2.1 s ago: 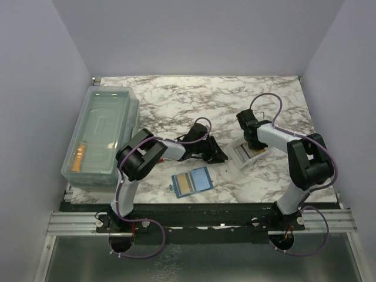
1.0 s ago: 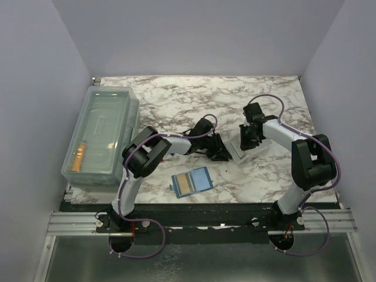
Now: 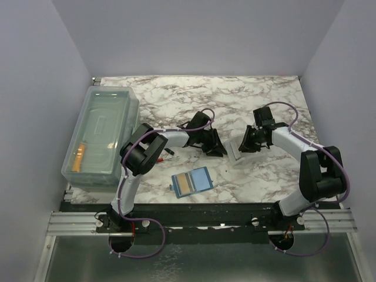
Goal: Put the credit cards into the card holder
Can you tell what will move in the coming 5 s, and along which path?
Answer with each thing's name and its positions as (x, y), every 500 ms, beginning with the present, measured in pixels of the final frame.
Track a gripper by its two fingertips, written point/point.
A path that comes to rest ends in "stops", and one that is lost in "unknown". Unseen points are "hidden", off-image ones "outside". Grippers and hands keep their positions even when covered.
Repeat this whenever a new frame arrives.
robot's left gripper: (222, 154)/(226, 152) (220, 152)/(224, 149) (215, 157)/(221, 155) (213, 158)/(219, 155) (216, 154)/(223, 151) (219, 154)/(224, 151) stops
robot's right gripper: (238, 150)/(241, 151) (237, 151)/(241, 153) (235, 149)/(240, 151) (235, 147)/(241, 149) (233, 143)/(242, 147) (227, 144)/(237, 149) (227, 146)/(233, 149) (229, 146)/(233, 148) (230, 145)/(231, 146) (229, 144)/(233, 147) (232, 139)/(245, 145)

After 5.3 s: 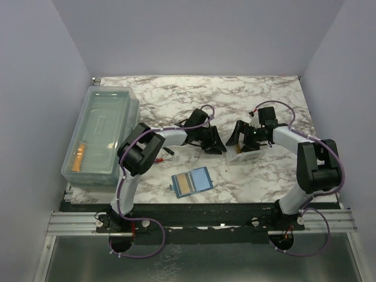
robot's right gripper: (227, 144)/(240, 150) (226, 142)/(235, 148) (226, 143)/(234, 149) (227, 142)/(235, 148) (228, 143)/(235, 147) (227, 144)/(233, 149) (229, 144)/(232, 146) (229, 146)/(230, 147) (233, 141)/(240, 144) (231, 146)/(244, 148) (240, 145)/(243, 146)

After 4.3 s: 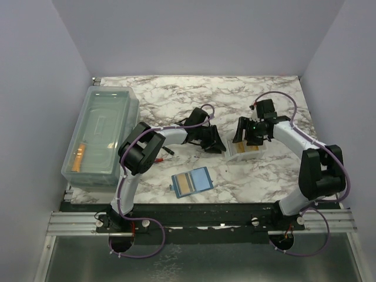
gold credit card with black stripe: (240, 147) (237, 147) (237, 147) (237, 147) (237, 147) (236, 147) (234, 147) stops
robot's right gripper: (233, 142)/(246, 145) (237, 147)/(242, 147) (237, 144)/(242, 146) (238, 144)/(244, 145) (244, 142)/(247, 143) (236, 142)/(241, 143) (232, 142)/(238, 144) (231, 141)/(234, 142) (229, 144)/(232, 145) stops

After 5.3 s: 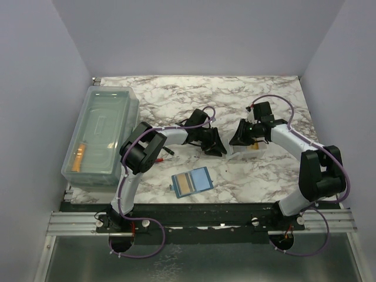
gold credit card with black stripe: (233, 146) (235, 145) (244, 134) (209, 157) (195, 174) (197, 177) (197, 178) (195, 181) (194, 181) stops
robot's left gripper: (222, 154)/(226, 152) (221, 154)/(226, 152) (212, 148)/(221, 144) (179, 170)/(190, 166) (170, 180)/(180, 176) (169, 180)/(178, 177) (170, 180)/(178, 177) (169, 180)/(178, 177) (166, 181)/(176, 177) (168, 186)/(173, 183) (171, 186)/(176, 183)
robot's right gripper: (230, 143)/(231, 144) (236, 143)/(236, 143) (245, 129)/(245, 129) (212, 150)/(212, 150) (196, 168)/(196, 168) (198, 170)/(198, 170) (198, 173)/(198, 173) (197, 175)/(197, 175) (197, 175)/(197, 175) (195, 174)/(195, 174) (193, 174)/(193, 174)

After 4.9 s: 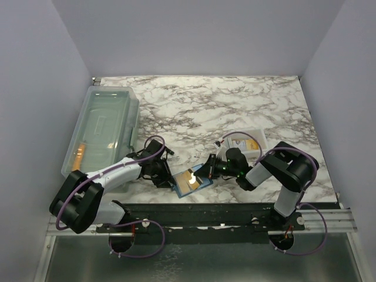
robot's right gripper: (194, 174)/(194, 174) (195, 175)/(195, 175) (193, 172)/(193, 172) (191, 176)/(191, 176) (190, 178)/(190, 178) (191, 176)/(191, 176) (188, 170)/(188, 170) (189, 168)/(189, 168) (187, 168)/(187, 168) (186, 170)/(188, 170) (185, 167)/(194, 165)

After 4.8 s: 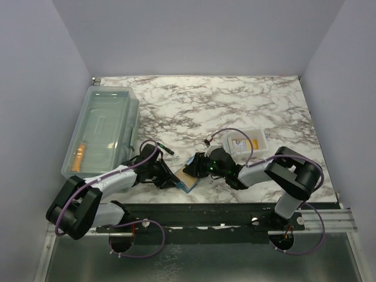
robot's left gripper: (175, 185)/(179, 181) (176, 185)/(180, 181) (178, 184)/(182, 180) (176, 184)/(180, 181) (174, 183)/(178, 180) (173, 183)/(177, 179) (169, 181)/(179, 175) (174, 180)/(184, 175) (178, 178)/(189, 174) (211, 153)/(214, 151) (219, 154)/(221, 152)
robot's right gripper: (184, 169)/(191, 168) (185, 169)/(195, 165) (180, 176)/(187, 172) (180, 180)/(189, 175) (180, 180)/(192, 174) (177, 182)/(189, 176) (214, 141)/(231, 142) (223, 140)/(238, 143) (219, 144)/(233, 147) (223, 145)/(234, 148) (223, 144)/(231, 147)

